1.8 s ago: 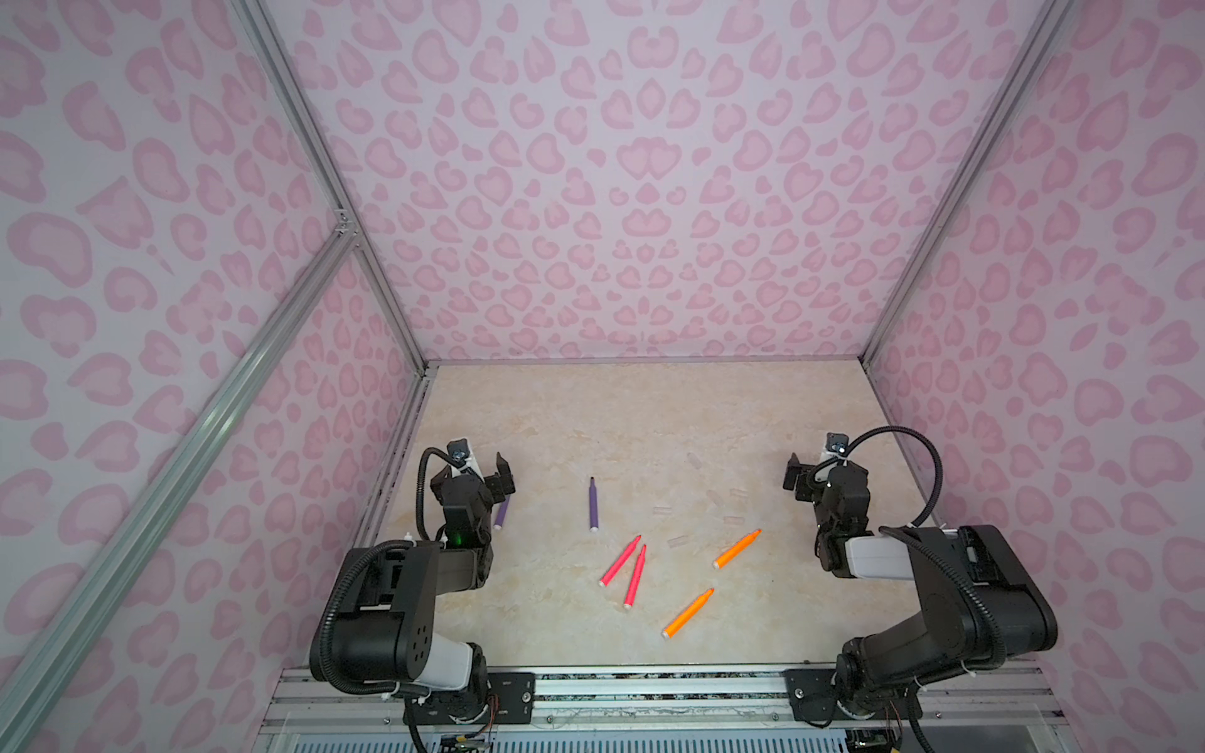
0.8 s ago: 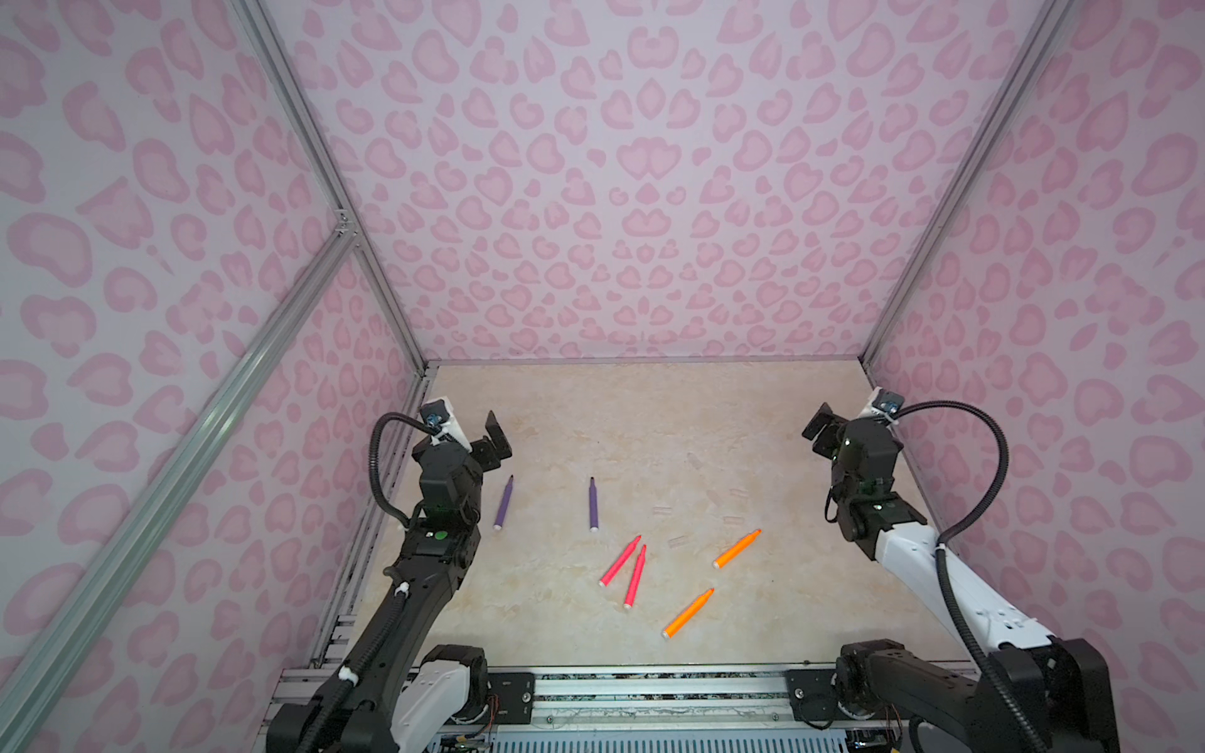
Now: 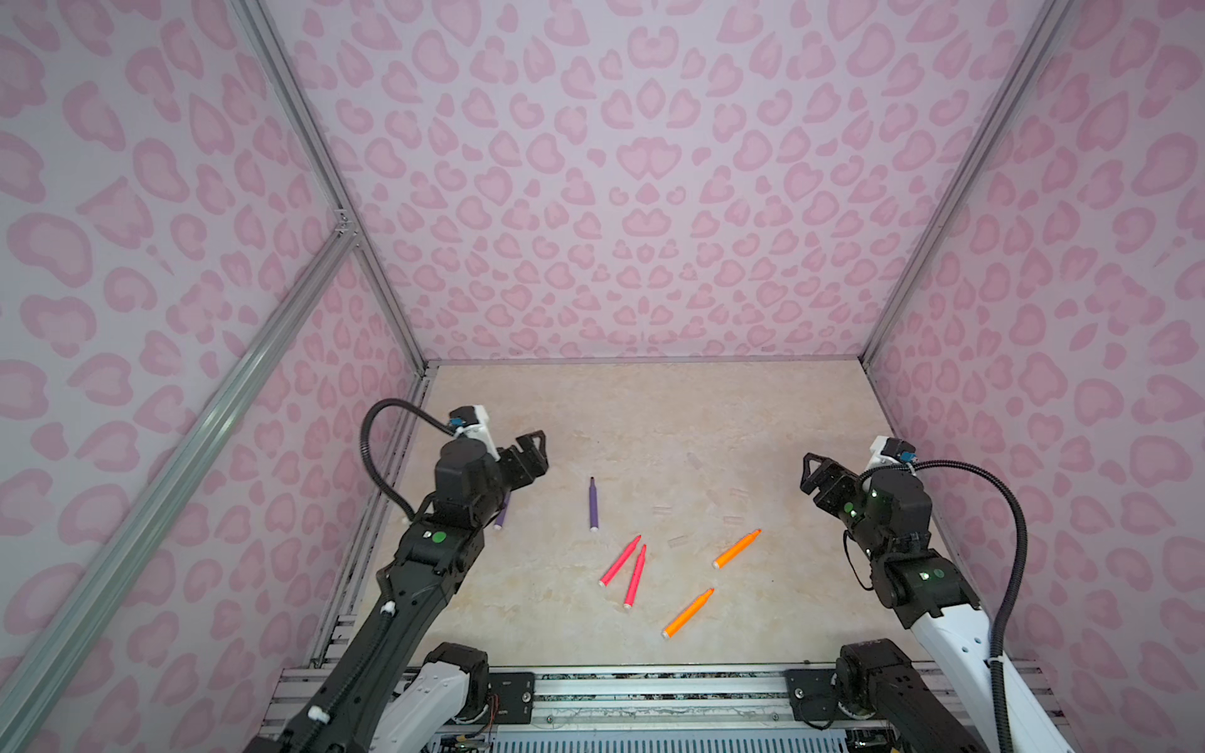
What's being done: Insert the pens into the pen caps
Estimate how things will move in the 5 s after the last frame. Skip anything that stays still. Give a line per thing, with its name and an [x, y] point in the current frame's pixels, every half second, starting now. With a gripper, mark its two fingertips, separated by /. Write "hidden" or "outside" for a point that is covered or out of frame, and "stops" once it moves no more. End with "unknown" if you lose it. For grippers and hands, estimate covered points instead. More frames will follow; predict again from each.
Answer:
orange pen: [736, 548] [736, 548] [736, 548] [736, 548] [736, 548] [736, 548] [736, 548] [717, 546] [684, 517] [672, 504] [673, 501]
robot's left gripper: [504, 449]/[540, 434] [671, 499]/[698, 519] [716, 541]/[735, 565] [712, 545]/[730, 567] [722, 542]/[740, 563] [728, 544]/[746, 565] [735, 547]/[746, 560] [733, 558]/[735, 561] [681, 514]/[685, 517] [671, 505]/[675, 507] [673, 505]/[677, 507]
robot's right gripper: [806, 457]/[843, 478] [793, 463]/[828, 482] [800, 467]/[833, 486] [801, 467]/[834, 486] [804, 467]/[838, 487] [815, 469]/[849, 490] [818, 469]/[852, 490] [818, 468]/[853, 490] [740, 474]/[769, 483] [691, 476]/[714, 483] [667, 478]/[686, 484]

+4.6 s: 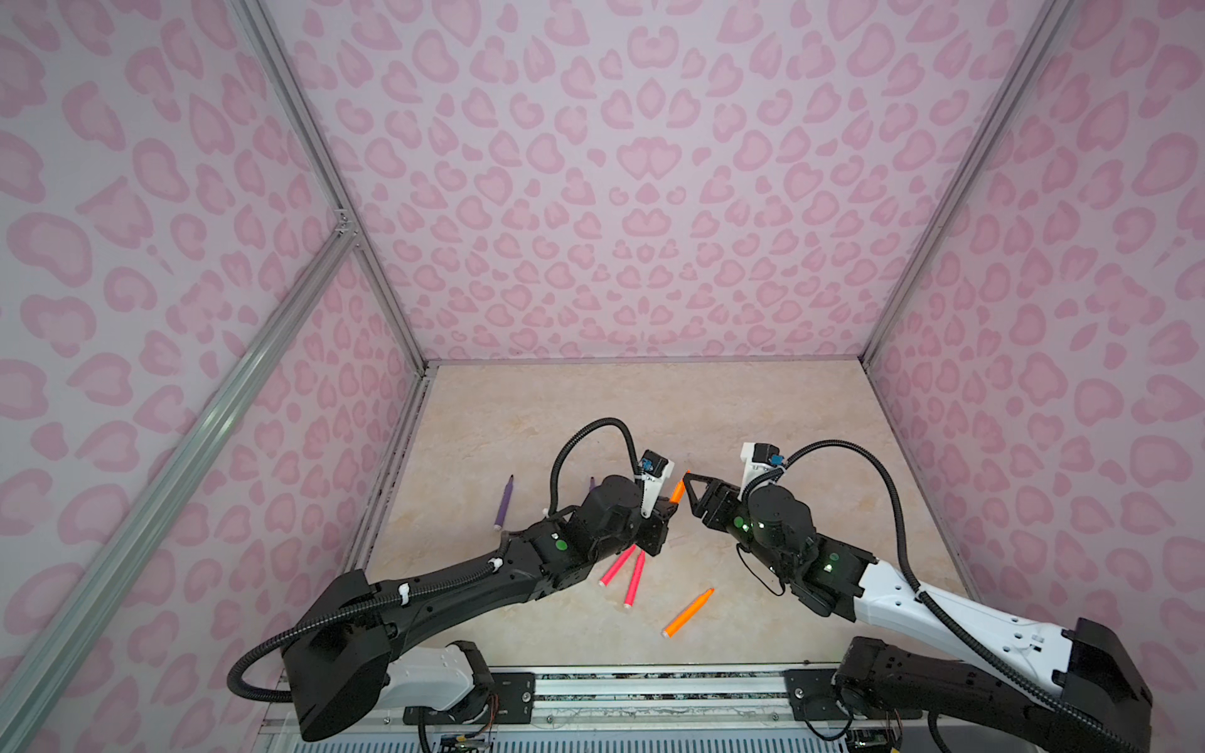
orange pen: [670, 503] [674, 501] [673, 501] [671, 501] [655, 491] [609, 474] [562, 467] stops
robot's left gripper: [671, 504]/[675, 506] [674, 506]/[678, 508] [678, 506]/[681, 508] [674, 505]/[683, 512] [672, 505]/[678, 508] [610, 480]/[616, 481] [569, 471]/[575, 472] stops
robot's right gripper: [686, 477]/[707, 485] [668, 479]/[684, 485] [676, 481]/[680, 482] [668, 481]/[672, 482] [663, 480]/[672, 483] [694, 461]/[735, 468] [664, 509]/[703, 497] [640, 549]/[672, 531] [647, 552]/[677, 535] [653, 550]/[680, 535] [663, 544]/[689, 532]

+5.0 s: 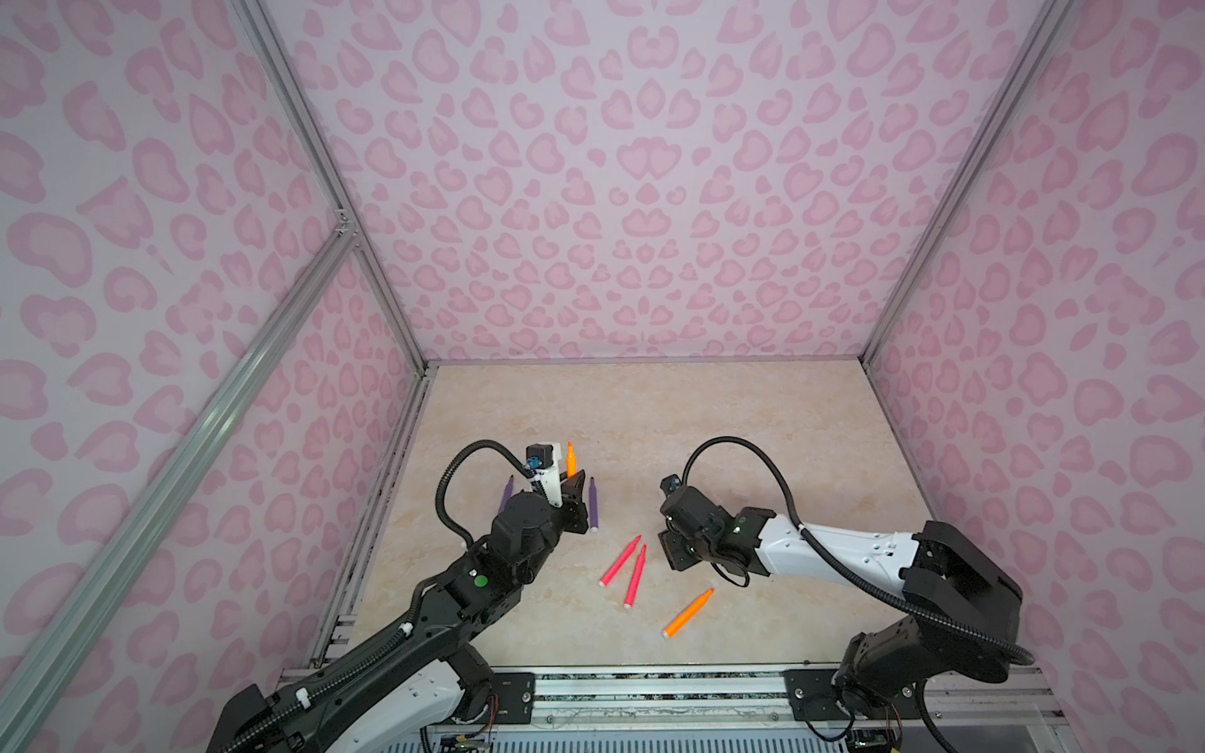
orange pen: [570, 467] [570, 467] [570, 467] [570, 467] [570, 467] [570, 467] [570, 467] [570, 467] [570, 467] [612, 488] [647, 503]
robot's left gripper: [576, 472]/[583, 472] [576, 471]/[582, 472] [575, 471]/[582, 472] [575, 471]/[582, 472] [576, 471]/[583, 472] [576, 471]/[583, 472] [576, 471]/[583, 472] [576, 471]/[582, 472] [576, 471]/[582, 472] [609, 480]/[615, 483] [664, 521]/[668, 527]
robot's right gripper: [663, 544]/[689, 532] [684, 555]/[696, 550] [685, 540]/[695, 536] [687, 531]/[700, 527] [667, 524]/[692, 520] [671, 537]/[688, 534] [673, 536]/[687, 534] [675, 535]/[687, 534] [675, 533]/[683, 533] [692, 506]/[697, 507] [732, 474]/[736, 475]

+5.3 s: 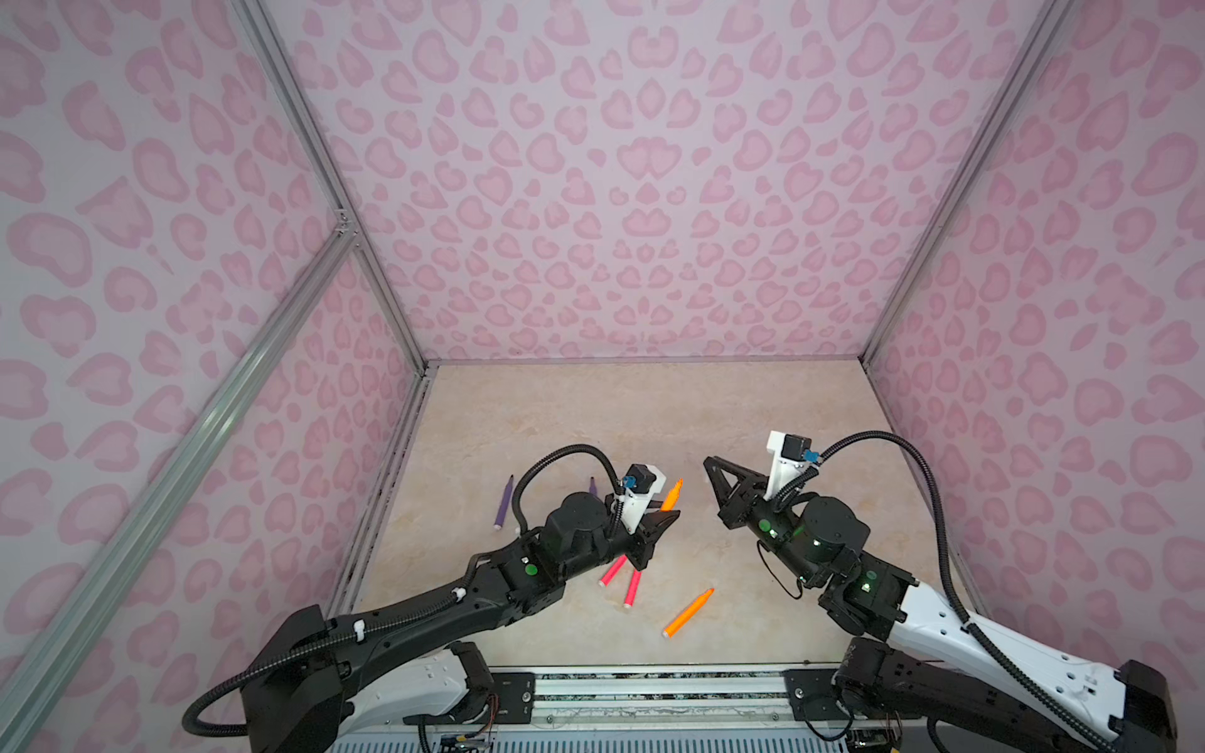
orange pen: [665, 508] [663, 505] [660, 504] [657, 503] [654, 503] [649, 505] [646, 516] [648, 524] [645, 514] [643, 493] [644, 489]
clear pen cap: [708, 463] [695, 454] [685, 457] [675, 460] [667, 465] [662, 473] [659, 480] [662, 492] [658, 485] [651, 465] [651, 461]
robot's left gripper: [674, 508]/[678, 513] [670, 505]/[675, 510] [668, 503]/[673, 508] [665, 501]/[671, 506] [660, 499]/[666, 503] [656, 501]/[661, 505] [655, 512]/[660, 516] [657, 523]/[661, 527] [658, 521]/[662, 525] [654, 499]/[658, 503] [655, 493]/[659, 496]
robot's right gripper: [708, 460]/[711, 460] [694, 450]/[697, 449] [680, 447]/[684, 447] [674, 454]/[678, 454] [667, 465]/[671, 466] [660, 467]/[663, 467] [658, 480]/[661, 479] [661, 492]/[663, 491] [668, 506]/[669, 503] [658, 522]/[667, 507] [657, 460]/[679, 458]

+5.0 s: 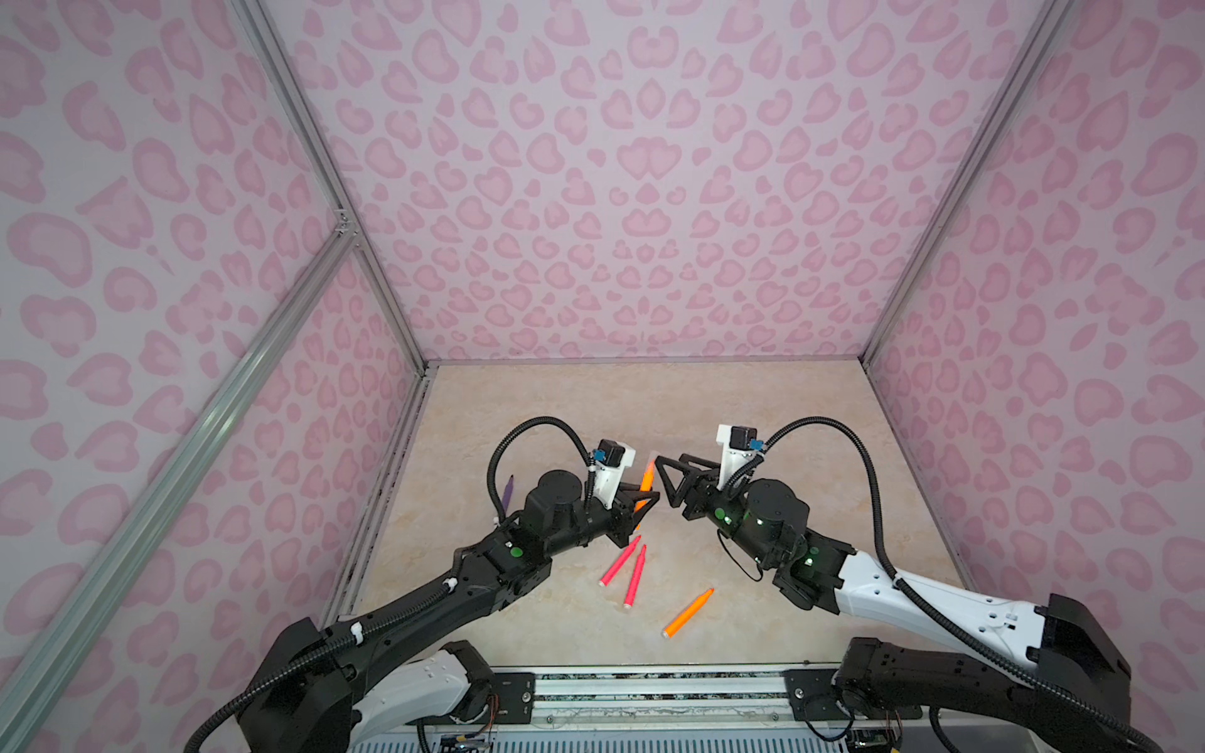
orange pen: [644, 489] [647, 492] [650, 495] [651, 496] [650, 505] [648, 520] [641, 526] [633, 537] [623, 523] [597, 483] [543, 483]
clear pen cap: [651, 461] [653, 464] [658, 467] [661, 468] [660, 477] [659, 491] [654, 499] [647, 510] [636, 496] [623, 454] hidden
robot's left gripper: [655, 493]/[659, 496] [657, 495]/[662, 498] [660, 497]/[665, 501] [661, 497]/[665, 501] [657, 505]/[661, 509] [659, 517]/[662, 521] [650, 523]/[654, 526] [638, 531]/[642, 535] [640, 537]/[643, 541] [611, 476]/[616, 477] [542, 475]/[547, 473]
robot's right gripper: [657, 460]/[679, 458] [645, 443]/[658, 442] [641, 441]/[656, 441] [649, 439]/[651, 439] [638, 451]/[641, 451] [642, 467]/[645, 465] [637, 475]/[641, 474] [628, 486]/[632, 485] [639, 493]/[642, 493] [684, 478]/[712, 480] [703, 486]/[738, 488]

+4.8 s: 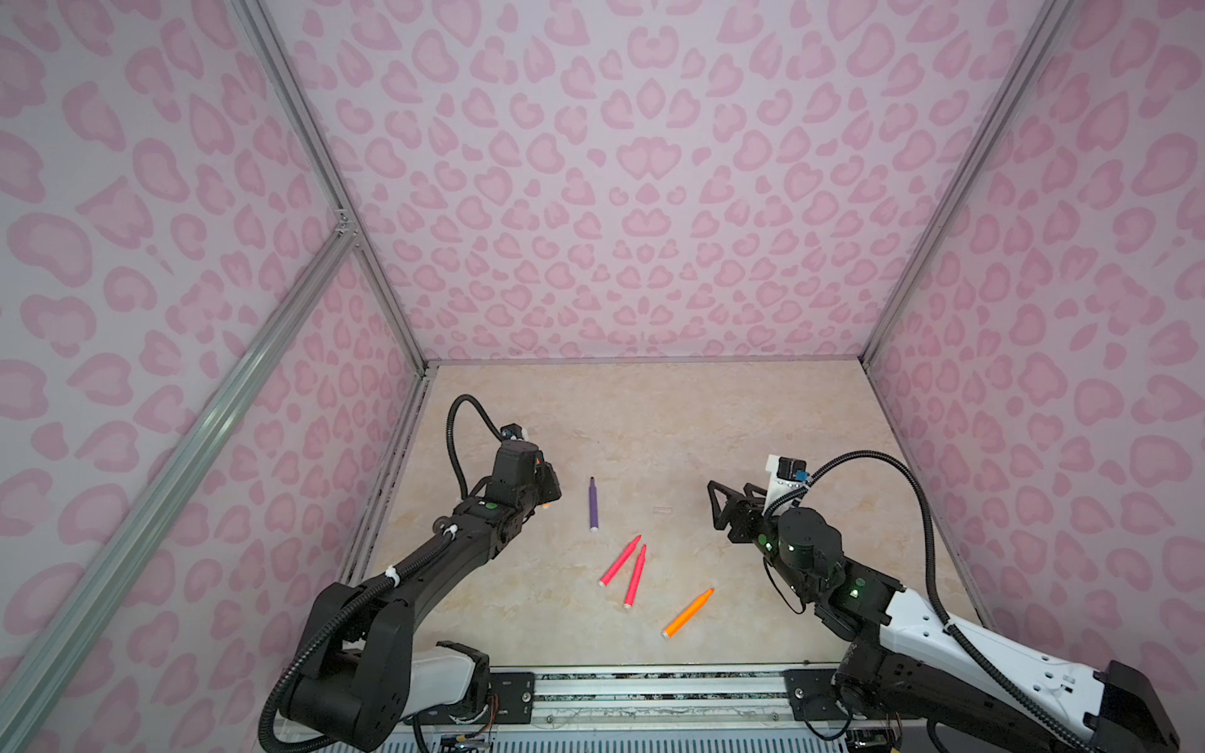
robot's left gripper: [545, 474]/[550, 473] [543, 473]/[548, 472] [547, 481]/[552, 479] [549, 479]/[555, 477] [548, 479]/[558, 476] [544, 470]/[566, 467] [658, 499]/[677, 514] [684, 560]/[697, 581] [691, 587]/[701, 609] [691, 602]/[699, 625] [699, 602]/[706, 623]
robot's right gripper: [710, 484]/[743, 487] [684, 486]/[718, 486] [672, 488]/[706, 487] [677, 488]/[711, 487] [685, 486]/[720, 485] [704, 482]/[740, 483] [771, 472]/[809, 482] [817, 500]/[855, 519] [808, 497]/[844, 516] stops

